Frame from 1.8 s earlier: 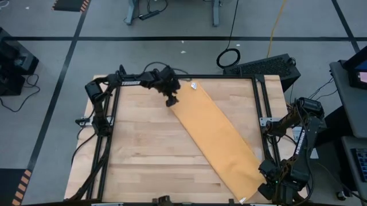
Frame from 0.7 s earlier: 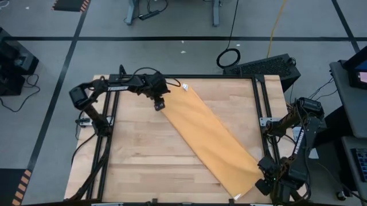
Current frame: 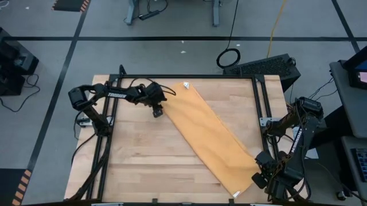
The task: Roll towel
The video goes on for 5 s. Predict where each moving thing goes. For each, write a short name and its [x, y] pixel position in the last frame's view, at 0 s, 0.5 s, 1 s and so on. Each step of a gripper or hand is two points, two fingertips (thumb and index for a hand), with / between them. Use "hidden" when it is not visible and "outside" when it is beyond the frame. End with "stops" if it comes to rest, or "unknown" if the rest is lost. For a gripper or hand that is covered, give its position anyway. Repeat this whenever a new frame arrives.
orange towel: [211, 137] [211, 139] [208, 134] [203, 131] stops
robot's left gripper: [160, 102]/[162, 108] [162, 108]/[164, 113] [160, 100]/[162, 105] [155, 95]/[157, 100] [157, 95]/[159, 101] [162, 102]/[164, 108] [162, 102]/[164, 108] [169, 96]/[170, 103] [173, 73]/[175, 79] [164, 80]/[166, 84] [164, 77]/[166, 84]
robot's right gripper: [266, 168]/[266, 168] [266, 168]/[266, 168] [266, 169]/[266, 169] [255, 166]/[255, 166] [253, 163]/[254, 163] [255, 164]/[257, 163] [257, 164]/[264, 159] [244, 156]/[248, 153] [223, 147]/[225, 145] [216, 143]/[218, 141] [212, 138]/[214, 136]

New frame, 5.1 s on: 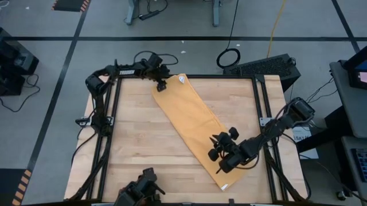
orange towel: [202, 131] [203, 131] [203, 132] [201, 128] [197, 122] [194, 117] [191, 116] [190, 118] [192, 121] [194, 124] [194, 126]
hand on the left: outside outside outside outside [143, 177]/[143, 166] [145, 175]/[144, 164] [151, 169]/[146, 161] outside outside outside outside
robot's left gripper: [164, 77]/[166, 84] [163, 79]/[164, 84] [162, 83]/[164, 87] [166, 84]/[166, 84] [166, 70]/[166, 70] [170, 60]/[170, 60] [172, 54]/[172, 55] [165, 49]/[167, 56] [173, 95]/[174, 103] [175, 116]/[176, 123] [177, 114]/[178, 121]
robot's right gripper: [210, 137]/[212, 135] [202, 129]/[204, 127] [201, 126]/[203, 124] [196, 114]/[198, 111] [194, 106]/[195, 104] [202, 135]/[203, 133] [198, 144]/[200, 142] [194, 143]/[194, 143] [192, 142]/[192, 142] [206, 150]/[206, 149] [207, 152]/[207, 151]

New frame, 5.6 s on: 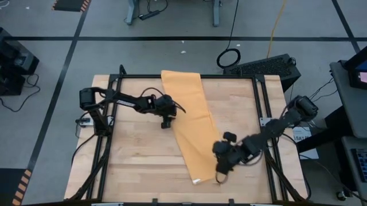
orange towel: [193, 127] [187, 128] [185, 128] [183, 128] [180, 128] [176, 129] stops
robot's left gripper: [171, 114]/[171, 120] [167, 110]/[169, 117] [174, 139]/[175, 147] [175, 155]/[175, 163] [162, 155]/[161, 163] [161, 154]/[161, 162] [167, 165]/[168, 173] [159, 164]/[160, 172] [156, 166]/[157, 174] [157, 165]/[159, 173] [163, 165]/[164, 174]
robot's right gripper: [215, 156]/[217, 150] [215, 154]/[218, 148] [209, 137]/[209, 136] [203, 134]/[203, 134] [204, 152]/[204, 152] [198, 175]/[197, 168] [197, 176]/[195, 169] [193, 178]/[192, 176] [196, 180]/[195, 174] [198, 176]/[197, 170] [195, 175]/[193, 170]

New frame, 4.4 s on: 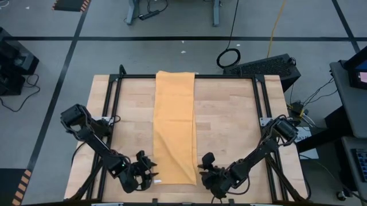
robot's left gripper: [157, 166]/[158, 174] [160, 164]/[161, 172] [170, 164]/[171, 173] [171, 159]/[172, 168] [171, 159]/[172, 168] [170, 160]/[172, 168] [165, 164]/[167, 172] [164, 163]/[166, 171] [163, 166]/[164, 174] [162, 154]/[164, 163] [156, 144]/[159, 152]
robot's right gripper: [200, 172]/[198, 167] [196, 178]/[194, 172] [193, 168]/[191, 162] [190, 167]/[190, 167] [193, 168]/[192, 168] [198, 168]/[198, 168] [200, 168]/[200, 168] [208, 166]/[207, 162] [196, 154]/[196, 150] stops

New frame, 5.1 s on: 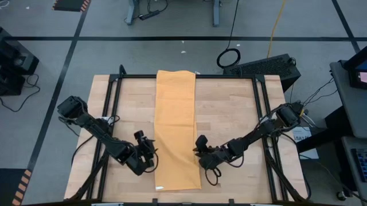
robot's left gripper: [155, 141]/[158, 149] [154, 142]/[157, 150] [154, 143]/[157, 151] [154, 143]/[157, 151] [154, 143]/[157, 151] [154, 143]/[157, 151] [154, 143]/[157, 151] [154, 143]/[157, 151] [154, 143]/[157, 151] [154, 147]/[156, 155] [159, 147]/[161, 156]
robot's right gripper: [195, 154]/[193, 150] [195, 153]/[192, 150] [193, 154]/[191, 151] [193, 155]/[191, 152] [192, 155]/[191, 153] [192, 153]/[192, 153] [194, 151]/[192, 149] [194, 150]/[191, 147] [192, 150]/[192, 150] [196, 147]/[196, 147] [199, 147]/[199, 147]

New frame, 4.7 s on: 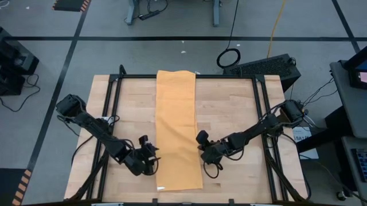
robot's left gripper: [159, 149]/[161, 157] [160, 144]/[162, 152] [165, 127]/[167, 135] [169, 102]/[171, 110] [158, 73]/[163, 79] [169, 93]/[173, 99] [170, 95]/[174, 101] [169, 93]/[173, 99] stops
robot's right gripper: [198, 148]/[198, 148] [200, 147]/[200, 147] [203, 149]/[202, 147] [206, 129]/[206, 125] [197, 114]/[198, 111] [201, 89]/[202, 87] [197, 76]/[200, 72] [194, 78]/[197, 75] [195, 77]/[197, 75] [195, 82]/[198, 80] [195, 85]/[197, 83]

